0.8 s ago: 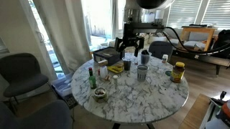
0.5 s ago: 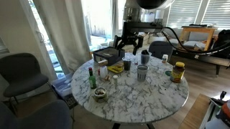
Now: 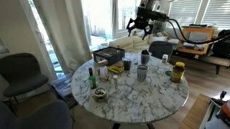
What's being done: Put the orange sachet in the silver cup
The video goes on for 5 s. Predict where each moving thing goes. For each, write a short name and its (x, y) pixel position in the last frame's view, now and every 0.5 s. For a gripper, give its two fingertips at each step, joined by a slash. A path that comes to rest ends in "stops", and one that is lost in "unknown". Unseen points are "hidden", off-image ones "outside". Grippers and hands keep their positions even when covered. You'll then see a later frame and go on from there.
gripper: (142, 39)/(130, 36) (155, 37)/(143, 33) (154, 38)/(143, 34) (153, 47)/(145, 44) (152, 49)/(144, 46) (146, 58)/(139, 55) (143, 66)/(137, 63) (146, 65)/(139, 62) (145, 67)/(141, 64) (143, 69)/(139, 67) (140, 68)/(140, 68)

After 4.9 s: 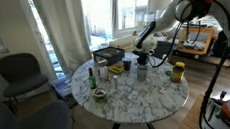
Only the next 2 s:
gripper: (141, 68)/(140, 68) (141, 63)/(140, 63) (140, 60)/(140, 60) (139, 62)/(139, 62) (143, 62)/(140, 62)

